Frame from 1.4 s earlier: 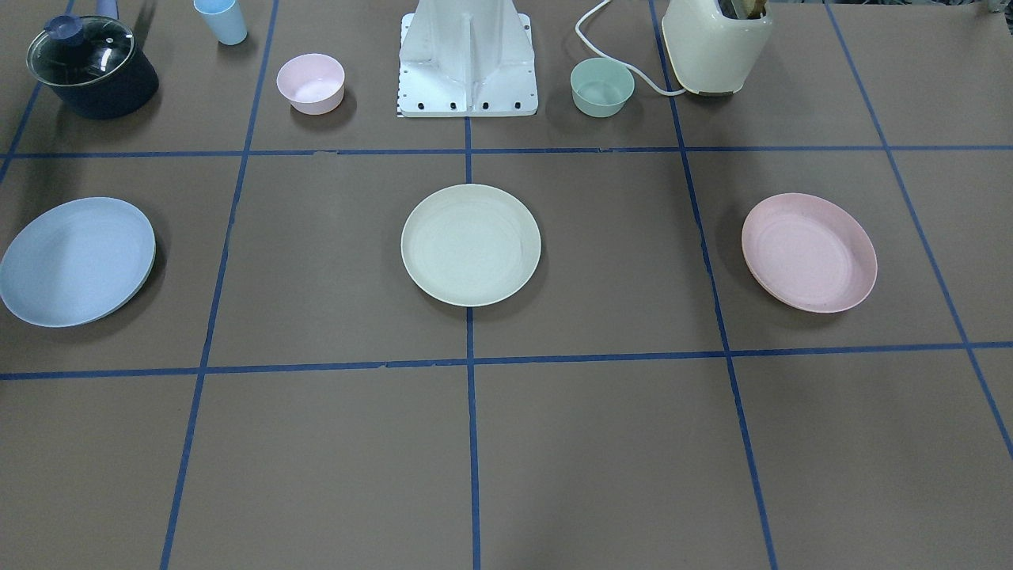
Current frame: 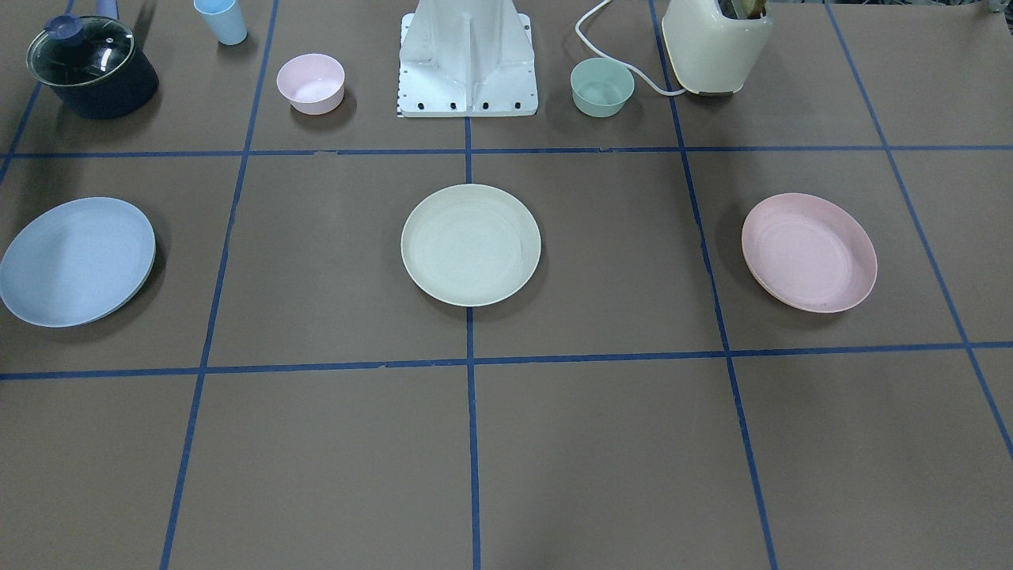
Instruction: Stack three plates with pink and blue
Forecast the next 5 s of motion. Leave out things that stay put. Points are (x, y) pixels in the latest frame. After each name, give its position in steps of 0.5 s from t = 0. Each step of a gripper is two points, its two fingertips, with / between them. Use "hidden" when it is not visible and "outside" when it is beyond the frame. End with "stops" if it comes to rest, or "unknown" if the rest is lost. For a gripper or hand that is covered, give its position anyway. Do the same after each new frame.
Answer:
pink plate: (809, 252) (809, 252) (809, 252) (809, 252) (809, 252) (809, 252) (809, 252) (798, 250) (727, 237) (656, 224) (588, 217)
robot's left gripper: outside outside outside outside/(961, 209) (950, 239)/(901, 226) (904, 245)/(859, 234) (885, 250)/(845, 239) (863, 250)/(851, 247) (833, 239)/(830, 238) (770, 223)/(768, 223) (626, 215)/(624, 215)

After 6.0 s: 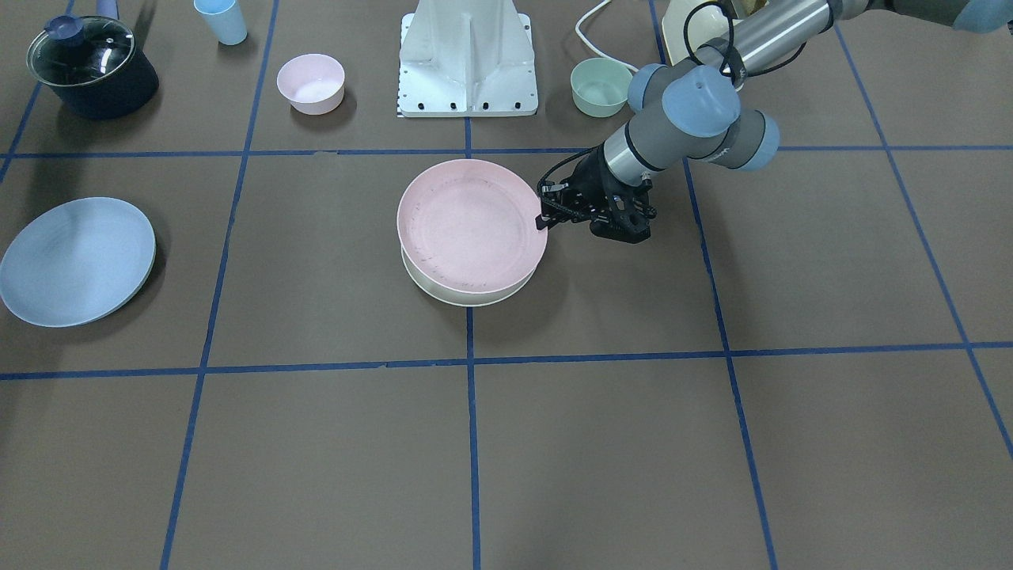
blue plate: (78, 261) (78, 261) (78, 261) (79, 262) (81, 264) (83, 265) (104, 269) (139, 275) (282, 266) (423, 224) (452, 225)
robot's left gripper: (541, 226)/(539, 225) (543, 229)/(533, 227) (572, 220)/(534, 209) (605, 215)/(567, 202) (608, 217)/(571, 205) (607, 216)/(570, 204) (609, 216)/(572, 203) (667, 230)/(628, 211) (741, 220)/(700, 198) (748, 218)/(705, 194) (749, 218)/(705, 194)
robot's right gripper: outside outside outside (9, 266)/outside (31, 272)/outside (22, 277)/(11, 280) (29, 275)/(25, 276) (62, 273)/(59, 274) (207, 257)/(205, 257) (361, 207)/(358, 207) (405, 194)/(402, 194)

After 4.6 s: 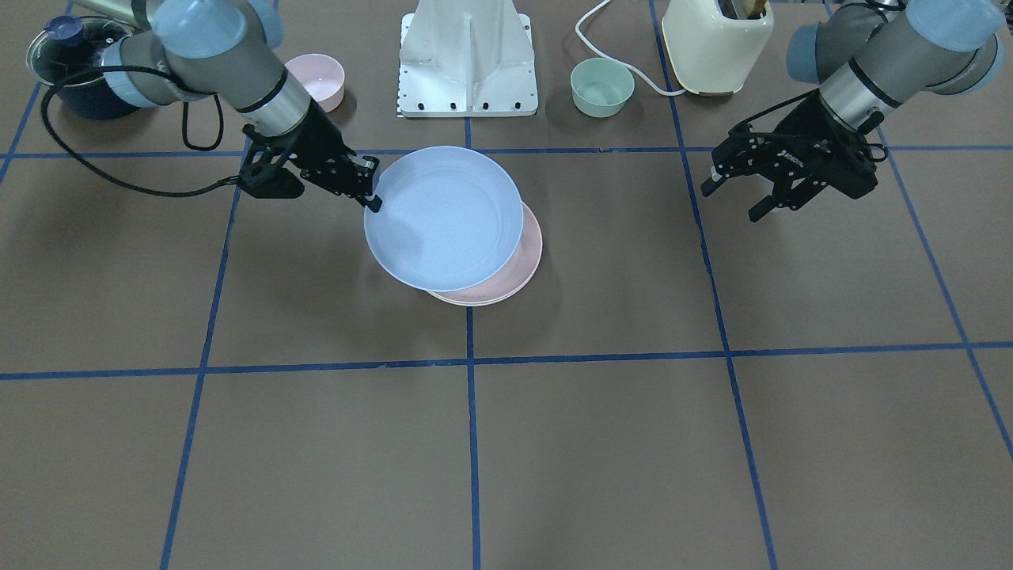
blue plate: (443, 218) (453, 226) (463, 233) (472, 239) stops
robot's left gripper: (748, 218)/(705, 194) (749, 218)/(705, 194) (749, 217)/(704, 193) (758, 216)/(712, 192) (853, 216)/(802, 191) (968, 201)/(910, 176) outside/(958, 168) outside/(970, 169) outside/(1011, 177) outside outside
robot's right gripper: (373, 202)/(371, 202) (405, 194)/(403, 194) (416, 193)/(397, 193) (368, 210)/(320, 205) (198, 224)/(140, 226) outside outside outside outside outside outside

